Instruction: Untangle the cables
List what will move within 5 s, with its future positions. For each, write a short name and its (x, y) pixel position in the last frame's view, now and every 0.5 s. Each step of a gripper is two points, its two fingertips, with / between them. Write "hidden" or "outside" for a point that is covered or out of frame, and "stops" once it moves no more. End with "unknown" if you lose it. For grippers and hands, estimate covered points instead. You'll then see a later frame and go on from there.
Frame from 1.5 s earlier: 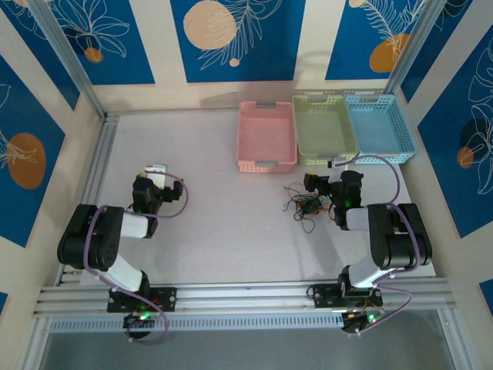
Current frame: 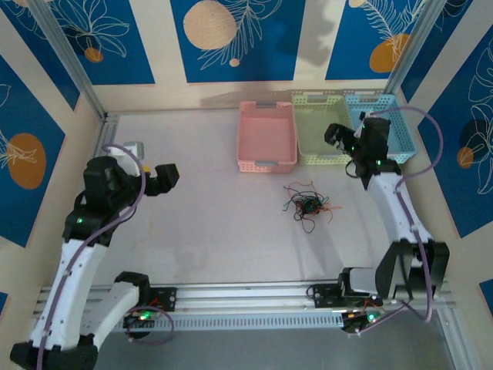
pink basket: (267, 136) (267, 136) (267, 136) (260, 135) (234, 129) (215, 129) (199, 131) (190, 132) stops
green basket: (324, 129) (324, 129) (324, 129) (317, 127) (291, 126) (272, 126) (256, 127) (246, 127) stops
blue basket: (380, 129) (380, 129) (380, 129) (374, 129) (348, 131) (329, 130) (313, 128) (303, 127) stops
multicolored cable bundle: (307, 206) (307, 206) (307, 206) (307, 206) (307, 206) (307, 206) (307, 206) (307, 206) (307, 206) (306, 206) (294, 208)
orange cable: (317, 203) (317, 203) (317, 203) (317, 203) (317, 203) (317, 203) (317, 203) (317, 203) (317, 203) (316, 203) (304, 207)
black cable: (302, 203) (302, 203) (302, 203) (302, 203) (302, 203) (302, 203) (302, 203) (302, 203) (302, 203) (301, 204) (287, 206)
robot's left gripper: (150, 167)/(175, 166) (144, 200)/(171, 201) stops
robot's right gripper: (333, 130)/(357, 140) (341, 114)/(361, 127) (343, 120)/(361, 131) (337, 128)/(349, 134) (316, 130)/(320, 131) (293, 129)/(296, 129) (274, 129)/(277, 129) (266, 125)/(277, 125) (289, 143)/(304, 143) (315, 182)/(336, 190) (286, 203)/(305, 208)

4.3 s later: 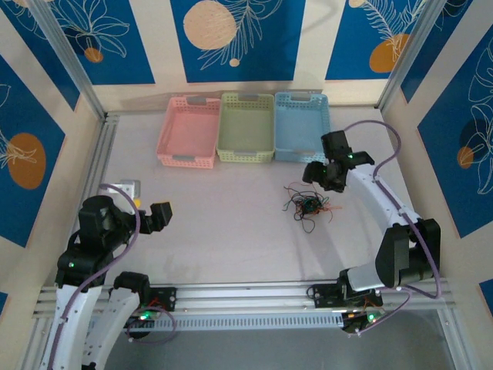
multicolored cable bundle: (307, 206) (305, 206) (262, 212) (236, 215) stops
orange cable: (317, 203) (315, 205) (272, 212) (246, 214) stops
black cable: (302, 203) (299, 205) (256, 210) (230, 213) stops
robot's left gripper: (141, 201)/(168, 202) (141, 201)/(168, 202) (141, 201)/(168, 202) (141, 201)/(168, 202) (142, 201)/(170, 202) (146, 200)/(172, 203) (168, 199)/(187, 201) (218, 211)/(236, 218) (235, 212)/(252, 219) (241, 212)/(254, 218) (243, 213)/(243, 214)
robot's right gripper: (309, 178)/(329, 183) (303, 193)/(323, 200) (255, 213)/(273, 215) (225, 214)/(244, 211) (259, 187)/(279, 186) (268, 212)/(284, 213) (261, 215)/(274, 213) (272, 213)/(284, 215) (271, 212)/(282, 213) (275, 211)/(286, 213) (275, 211)/(286, 213)

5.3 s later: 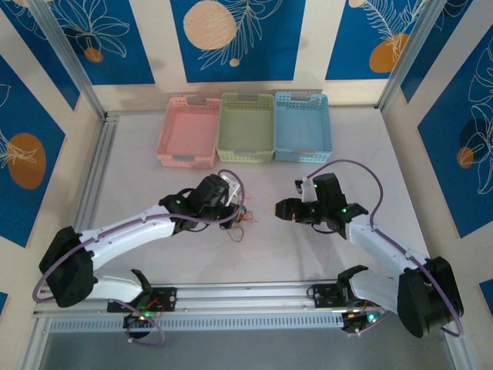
multicolored cable bundle: (233, 215) (236, 217) (235, 217) (233, 214) (223, 204) (186, 198) (172, 210) (182, 225) (193, 229) (195, 225) (193, 224)
orange cable: (242, 214) (241, 215) (242, 215) (243, 211) (249, 199) (256, 194) (261, 204) (266, 216) (258, 221) (252, 220) (251, 220)
black cable: (228, 213) (229, 215) (229, 215) (226, 213) (213, 203) (173, 194) (163, 205) (177, 220) (188, 225) (191, 222) (190, 220)
robot's left gripper: (237, 211)/(238, 211) (233, 208)/(233, 208) (232, 210)/(232, 210) (232, 210)/(232, 210) (196, 194)/(197, 194) (136, 185)/(137, 185) (132, 189)/(133, 189) (148, 197)/(149, 198) (181, 204)/(182, 204) stops
robot's right gripper: (274, 211)/(285, 212) (254, 229)/(263, 215) (247, 230)/(255, 214) (250, 224)/(251, 223) (284, 200)/(284, 200) (328, 191)/(328, 191) (340, 197)/(340, 198) (344, 202)/(344, 202) (309, 190)/(321, 195) (247, 219)/(257, 221) (217, 218)/(227, 221)

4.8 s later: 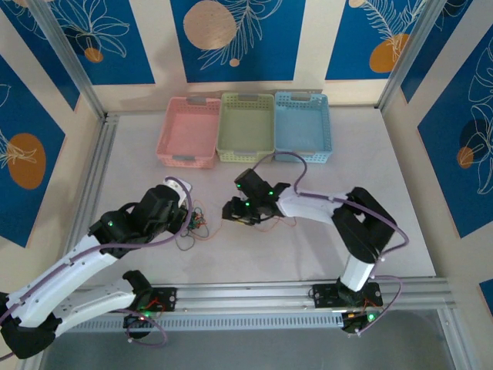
multicolored cable bundle: (193, 224) (193, 224) (197, 220) (221, 219) (186, 231) stops
orange cable: (251, 220) (251, 220) (260, 217) (305, 210) (316, 211) (313, 209) (313, 207) (311, 205) (303, 191) (295, 176) (298, 136)
black cable: (190, 220) (190, 220) (193, 218) (210, 214) (182, 227) stops
robot's right gripper: (225, 217)/(235, 220) (218, 222)/(226, 224) (243, 212)/(244, 212) (326, 206)/(327, 206) (323, 206)/(323, 207) (317, 208)/(327, 216) (314, 211)/(329, 223) (308, 213)/(322, 224) (312, 221)/(315, 222) (301, 171)/(301, 171) (325, 85)/(325, 86)

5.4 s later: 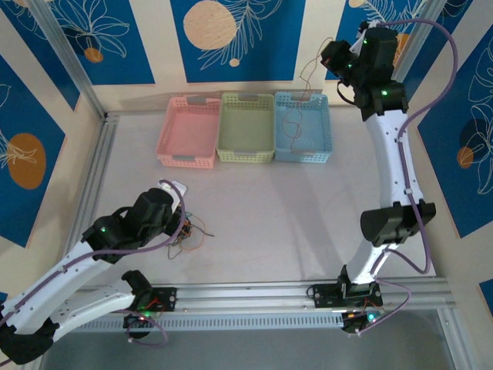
multicolored cable bundle: (186, 231) (186, 231) (186, 231) (186, 231) (195, 233) (224, 229) (237, 226) (238, 225) (237, 228) (236, 231) (235, 234)
orange cable: (301, 104) (303, 111) (299, 130) (297, 133) stops
black cable: (182, 227) (182, 227) (182, 227) (183, 227) (194, 229) (224, 223) (234, 221) (234, 221) (233, 223) (231, 226) (230, 228)
robot's left gripper: (177, 205)/(177, 205) (177, 205)/(178, 206) (177, 205)/(178, 206) (178, 206)/(178, 206) (195, 213)/(195, 213) (223, 205)/(224, 205) (221, 213)/(221, 213) (216, 210)/(216, 211) stops
robot's right gripper: (327, 49)/(327, 49) (327, 52)/(328, 52) (309, 102)/(318, 108) (300, 123)/(311, 130) (249, 211)/(255, 210) (243, 215)/(250, 214) (246, 214)/(255, 212) (255, 208)/(264, 208) (250, 211)/(257, 213) (257, 197)/(266, 190) (251, 222)/(254, 209)

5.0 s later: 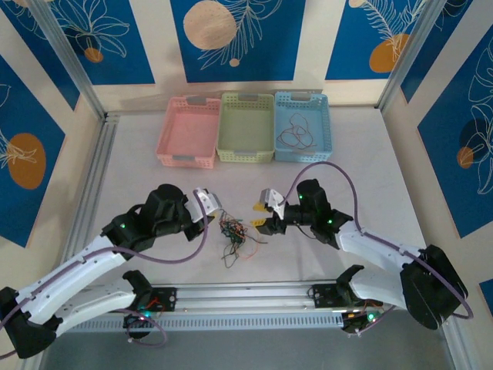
multicolored cable bundle: (235, 234) (235, 228) (235, 227) (234, 228) (234, 228) (235, 231) (239, 219) (244, 197) (255, 185) (286, 189) (317, 192)
black cable: (230, 228) (231, 222) (231, 220) (230, 221) (230, 221) (230, 224) (225, 212) (216, 190) (204, 177) (173, 181) (140, 189)
robot's left gripper: (214, 211)/(214, 211) (220, 202)/(220, 203) (217, 206)/(217, 207) (217, 207)/(217, 208) (218, 208)/(218, 209) (218, 208)/(218, 209) (201, 196)/(202, 197) (161, 178)/(162, 179) (143, 174)/(144, 175) (120, 175)/(120, 175) (106, 174)/(107, 174)
robot's right gripper: (251, 222)/(254, 209) (250, 219)/(252, 205) (250, 230)/(252, 216) (248, 228)/(249, 214) (246, 226)/(246, 215) (245, 220)/(246, 219) (255, 208)/(255, 208) (293, 181)/(293, 181) (324, 180)/(325, 180) (346, 189)/(346, 189) (356, 198)/(356, 198)

